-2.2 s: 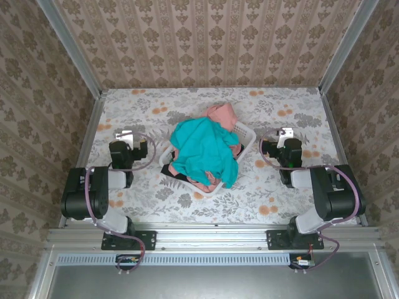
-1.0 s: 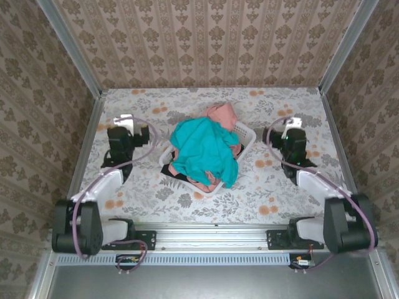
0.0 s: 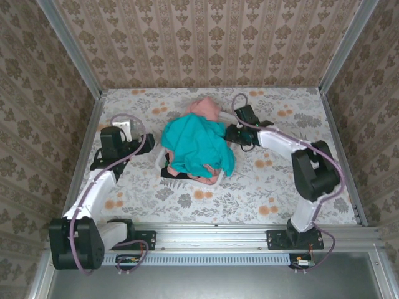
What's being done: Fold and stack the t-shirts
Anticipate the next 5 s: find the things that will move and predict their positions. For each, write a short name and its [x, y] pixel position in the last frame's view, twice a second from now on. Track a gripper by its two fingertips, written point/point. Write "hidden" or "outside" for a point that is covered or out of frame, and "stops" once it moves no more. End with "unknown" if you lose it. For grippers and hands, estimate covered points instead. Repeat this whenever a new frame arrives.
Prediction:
white laundry basket with clothes: [196, 146] [198, 141] [199, 136] [198, 130] [198, 123] [173, 120] [157, 118] [144, 116] [130, 114] [115, 111] [105, 109]
teal t-shirt: [198, 145] [198, 139] [198, 134] [198, 128] [196, 122] [173, 117] [155, 114] [141, 112] [126, 110] [111, 108] [102, 107]
robot's left gripper: [131, 139]/[151, 137] [148, 150]/[161, 148] [168, 146]/[172, 145] [161, 146]/[170, 141] [167, 150]/[176, 147] [148, 144]/[150, 143] [108, 134]/[120, 128] [161, 119]/[171, 118] [167, 128]/[170, 128] [138, 132]/[141, 132] [130, 127]/[133, 128]
robot's right gripper: [227, 136]/[234, 138] [217, 119]/[234, 119] [206, 182]/[223, 175] [215, 168]/[228, 166] [215, 158]/[230, 155] [233, 151]/[251, 151] [234, 150]/[252, 150] [239, 149]/[256, 150] [242, 149]/[259, 150] [239, 150]/[256, 152] [238, 146]/[255, 148]

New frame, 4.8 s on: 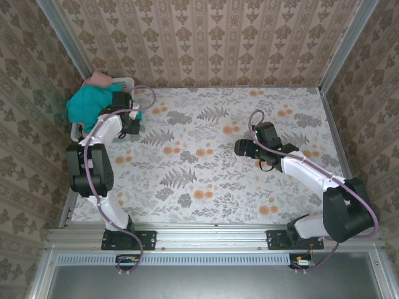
teal t-shirt: [102, 107] [102, 106] [103, 106] [104, 106] [121, 111] [165, 127] [209, 142] [227, 148] [228, 148] [226, 150] [222, 153]
robot's left gripper: [131, 128]/[134, 128] [127, 126]/[133, 128] [104, 104]/[127, 104] [119, 107]/[127, 106] [116, 80]/[116, 80] [199, 42]/[199, 42] [152, 95]/[164, 95] [165, 142]/[181, 141] [219, 156]/[230, 163] [213, 169]/[216, 171] [191, 165]/[202, 171]
robot's right gripper: [238, 147]/[255, 149] [237, 146]/[254, 148] [236, 144]/[253, 147] [235, 146]/[251, 148] [236, 145]/[252, 147] [237, 134]/[252, 135] [239, 137]/[254, 138] [250, 159]/[265, 162] [268, 182]/[282, 190] [275, 189]/[288, 199] [273, 191]/[284, 199]

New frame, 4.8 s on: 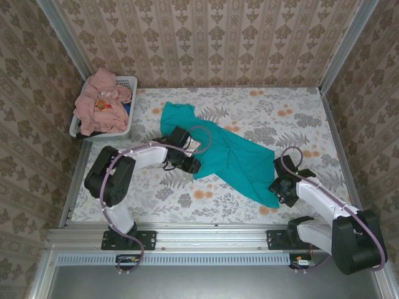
teal t-shirt: [222, 153] [222, 153] [221, 153] [220, 151] [219, 151] [211, 140] [205, 119] [200, 80] [207, 92] [223, 142] [226, 152]
robot's left gripper: [192, 166]/[198, 169] [188, 172]/[201, 177] [192, 172]/[197, 174] [196, 174]/[206, 177] [197, 174]/[198, 175] [182, 153]/[182, 153] [151, 89]/[152, 89] [142, 32]/[143, 32] [155, 124]/[155, 124] [151, 159]/[163, 159] [194, 127]/[202, 128]
robot's right gripper: [275, 190]/[286, 199] [266, 193]/[277, 200] [267, 198]/[271, 201] [265, 185]/[266, 186] [265, 182]/[266, 182] [269, 158]/[270, 158] [274, 102]/[274, 102] [277, 34]/[278, 35] [273, 127]/[273, 127] [281, 151]/[290, 156] [269, 138]/[279, 143]

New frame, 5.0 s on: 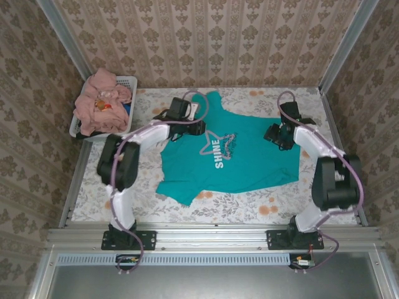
teal t-shirt: [226, 152] [212, 153] [204, 153] stops
robot's left gripper: [195, 127]/[203, 128] [170, 139]/[177, 139] [165, 141]/[173, 140] [164, 142]/[172, 141] [164, 142]/[171, 141] [164, 142]/[171, 141] stops
robot's right gripper: [269, 137]/[279, 143] [284, 123]/[297, 131] [258, 122]/[265, 125] [228, 140]/[238, 139] [242, 132]/[254, 134] [241, 135]/[242, 135] [243, 123]/[251, 124] [233, 136]/[242, 136] [237, 137]/[242, 137] [252, 118]/[252, 118] [241, 134]/[255, 134]

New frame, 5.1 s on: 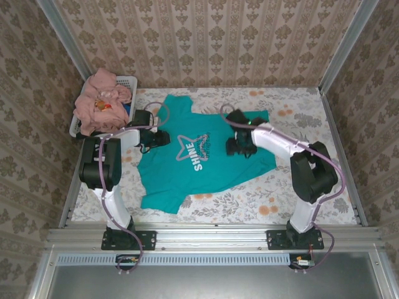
robot's left gripper: [161, 142]/[168, 141] [160, 142]/[167, 140] [160, 142]/[166, 140] [160, 142]/[166, 140] [158, 142]/[165, 139] [159, 139]/[165, 137] [147, 154]/[158, 150] [140, 199]/[150, 194] [141, 209]/[149, 205] [151, 196]/[152, 196] [143, 206]/[153, 202]
robot's right gripper: [233, 151]/[247, 150] [250, 171]/[262, 172] [255, 161]/[266, 163] [261, 160]/[261, 160] [274, 178]/[285, 181] [244, 146]/[257, 148] [253, 161]/[272, 167] [263, 188]/[282, 195] [261, 186]/[274, 192] [268, 185]/[269, 185] [270, 181]/[270, 181]

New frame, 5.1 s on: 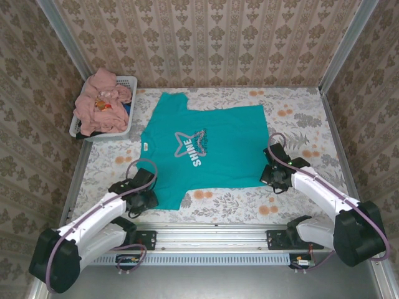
teal t-shirt: [202, 149] [202, 149] [202, 140] [201, 133] [201, 131] [201, 129] stops
robot's left gripper: [143, 206]/[153, 202] [152, 197]/[152, 197] [149, 162]/[149, 162] [155, 125]/[156, 125] [155, 126]/[155, 126] [152, 122]/[153, 122] [153, 123]/[153, 123] [154, 123]/[154, 123] [154, 123]/[156, 122] [151, 120]/[157, 119] [166, 131]/[172, 130]
robot's right gripper: [270, 181]/[270, 181] [271, 180]/[271, 180] [271, 157]/[271, 158] [263, 135]/[264, 135] [261, 130]/[262, 130] [263, 126]/[269, 128] [244, 130]/[250, 131] [255, 122]/[261, 124] [250, 123]/[266, 127] [246, 142]/[262, 146] [247, 142]/[262, 146]

